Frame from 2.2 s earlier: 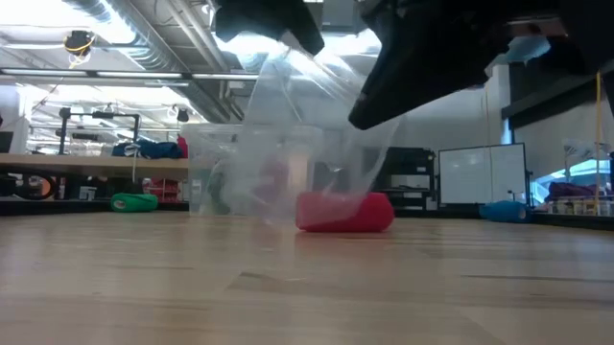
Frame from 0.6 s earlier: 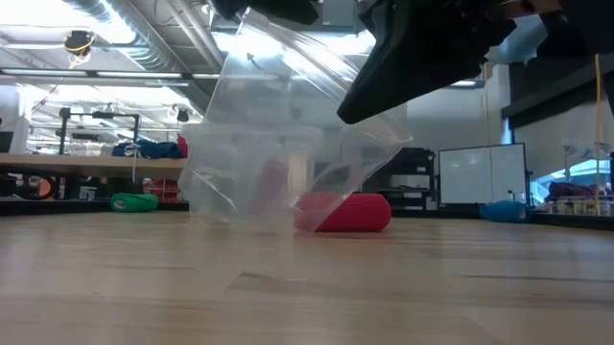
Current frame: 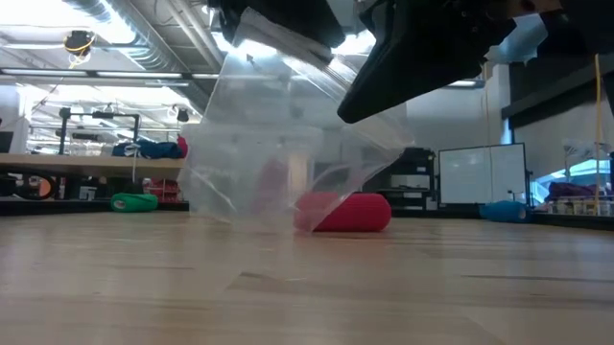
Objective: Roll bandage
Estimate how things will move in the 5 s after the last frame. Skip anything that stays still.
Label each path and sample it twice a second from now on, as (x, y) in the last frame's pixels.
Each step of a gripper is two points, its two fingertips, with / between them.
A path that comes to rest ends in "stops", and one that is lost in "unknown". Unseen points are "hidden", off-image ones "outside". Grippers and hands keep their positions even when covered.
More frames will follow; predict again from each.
clear zip bag: (292, 132) (294, 132) (305, 158) (304, 158) (294, 151) (267, 125) (258, 131) (257, 146) (252, 152) (248, 158) (248, 161)
robot's left gripper: (332, 59)/(341, 46) (347, 45)/(358, 27) (315, 104)/(323, 99) (322, 119)/(330, 110) (316, 114)/(316, 114) (325, 33)/(325, 33) (305, 28)/(305, 28) (275, 93)/(275, 93) (255, 106)/(255, 106) (237, 114)/(237, 114) (238, 113)/(238, 113)
robot's right gripper: (349, 119)/(349, 119) (349, 119)/(349, 119) (350, 120)/(349, 119) (350, 119)/(349, 119) (337, 100)/(337, 100) (290, 45)/(290, 46) (269, 79)/(269, 79) (274, 49)/(265, 71) (341, 86)/(329, 91) (305, 171)/(311, 178) (308, 211)/(313, 212)

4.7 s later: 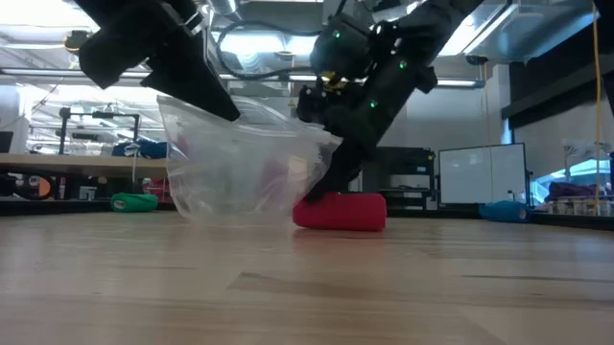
red bandage roll: (339, 212) (345, 194) (361, 127) hidden hidden hidden (335, 1) (332, 0) (330, 16) (332, 35) (327, 73)
clear zip bag: (247, 161) (249, 159) (270, 139) (302, 104) (319, 66) (314, 61) (324, 34) (318, 38) (305, 46) (298, 52) (286, 87)
robot's left gripper: (238, 114)/(238, 114) (239, 113)/(239, 113) (257, 103)/(257, 103) (287, 30)/(287, 30) outside outside outside outside outside outside outside
robot's right gripper: (307, 199)/(312, 202) (311, 206)/(313, 206) (332, 7)/(328, 17) outside outside outside outside outside outside (308, 19)/(307, 15) (314, 49)/(313, 54)

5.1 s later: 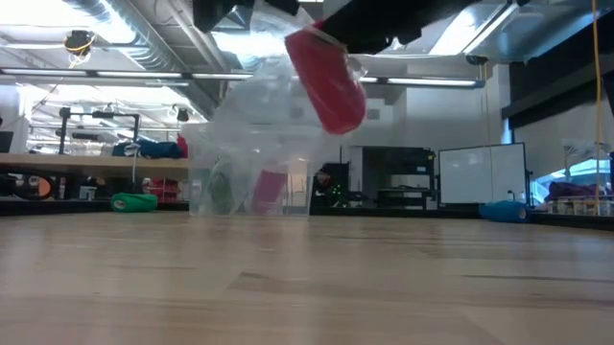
red bandage roll: (325, 81) (289, 149) (284, 151) (280, 154) (272, 166) (292, 146) (308, 163) (292, 154) (280, 148) (319, 162) (370, 172)
clear zip bag: (283, 96) (293, 111) (291, 113) (290, 115) (285, 125) (290, 102) (298, 117) (292, 110) (285, 105) (314, 116) (357, 127)
robot's left gripper: (293, 8)/(293, 8) (280, 34)/(280, 34) (277, 35)/(277, 35) (278, 35)/(278, 35) (272, 44)/(273, 43) (335, 9)/outside (363, 53)/(373, 41) (365, 44)/(368, 41) (353, 41)/(354, 39) (327, 52)/(328, 51) (282, 79)/(282, 78)
robot's right gripper: (316, 44)/(313, 55) (333, 3)/(322, 21) (401, 88)/(386, 100) (370, 77)/(364, 87) (365, 89)/(365, 89) (362, 57)/(362, 58) (362, 58)/(362, 58) (362, 57)/(362, 58) (364, 60)/(363, 60) (382, 64)/(382, 64) (421, 58)/(421, 58)

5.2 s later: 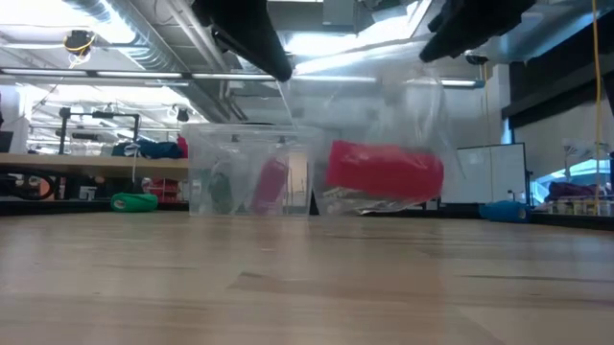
red bandage roll: (385, 172) (403, 197) (403, 206) stops
clear zip bag: (372, 129) (395, 145) (400, 158) stops
clear plastic lid: (253, 129) (253, 129) (253, 129) (253, 129) (253, 129) (253, 129) (252, 123) (259, 106) (307, 90) (355, 75) (390, 115)
robot's left gripper: (278, 79)/(278, 78) (273, 68)/(273, 66) (231, 51)/(230, 48) (196, 71)/(197, 66) (188, 88)/(189, 85) stops
robot's right gripper: (427, 58)/(427, 58) (434, 55)/(428, 61) (371, 28)/(371, 38) (299, 69)/(306, 76) (259, 112)/(268, 115) (259, 131)/(264, 133) (255, 129)/(256, 128) (260, 89)/(261, 89) (319, 59)/(319, 58) (350, 73)/(350, 72) (383, 91)/(383, 90)

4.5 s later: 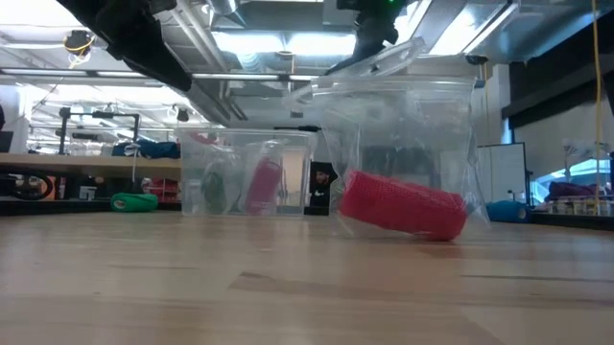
red bandage roll: (403, 206) (403, 206) (403, 206) (403, 206) (403, 206) (403, 206) (384, 176) (335, 99) (310, 87) (300, 116) (291, 146)
clear zip bag: (400, 158) (400, 158) (400, 158) (400, 158) (400, 158) (400, 158) (383, 132) (340, 66) (316, 60) (303, 94) (291, 127)
clear plastic lid: (355, 75) (390, 115) (420, 155) (427, 195) (432, 218) stops
robot's left gripper: (189, 88)/(189, 85) (189, 88)/(189, 85) (189, 87)/(189, 84) (189, 87)/(190, 84) (190, 86)/(191, 83) (192, 84)/(192, 81) (192, 84)/(193, 81) (191, 83)/(194, 82) (180, 86)/(188, 90) (178, 93)/(186, 97) (179, 92)/(187, 96)
robot's right gripper: (350, 73)/(350, 72) (383, 91)/(383, 90) (425, 157)/(425, 155) (426, 177)/(425, 170) (463, 120)/(460, 134) (471, 90)/(453, 115) (421, 125)/(411, 141) (359, 49)/(359, 49) (316, 31)/(317, 31) (302, 87)/(302, 87) (303, 108)/(303, 108)

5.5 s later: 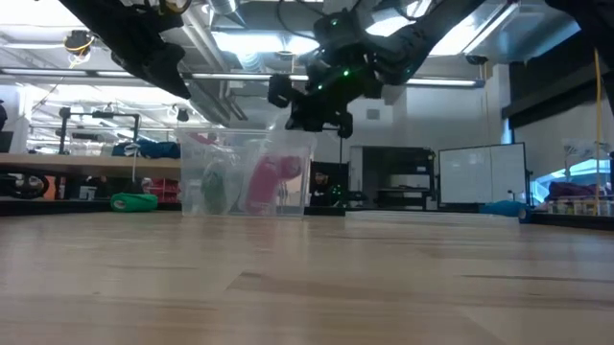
red bandage roll: (287, 168) (279, 175) (281, 185) (283, 195) (285, 202) (285, 202) (285, 202) (286, 202) (287, 202) (293, 205) (298, 207)
clear zip bag: (287, 148) (280, 160) (282, 167) (284, 173) (285, 178) (285, 178) (286, 178) (288, 179) (290, 179) (295, 180) (299, 180)
clear plastic bin: (246, 172) (244, 172) (243, 171) (243, 171) (243, 171) (243, 171) (248, 170) (260, 170) (273, 169) (286, 168) (294, 166)
bagged dark green bandage roll: (214, 192) (212, 192) (212, 192) (211, 192) (211, 192) (211, 192) (215, 190) (225, 185) (235, 181) (248, 181) (264, 187)
robot's left gripper: (179, 92)/(187, 96) (181, 91)/(188, 95) (184, 95)/(191, 98) (180, 102)/(186, 104) (168, 110)/(177, 112) (155, 123)/(166, 128) (152, 158)/(160, 162) (167, 163)/(174, 166) (169, 155)/(175, 157) (170, 151)/(176, 153) (216, 107)/(220, 107)
robot's right gripper: (288, 125)/(289, 125) (266, 134)/(267, 135) (263, 137)/(265, 138) (258, 119)/(273, 125) (293, 88)/(301, 88) (295, 139)/(295, 137) (301, 158)/(301, 158) (302, 165)/(302, 165) (312, 168)/(312, 168) (307, 158)/(306, 158) (296, 141)/(296, 141)

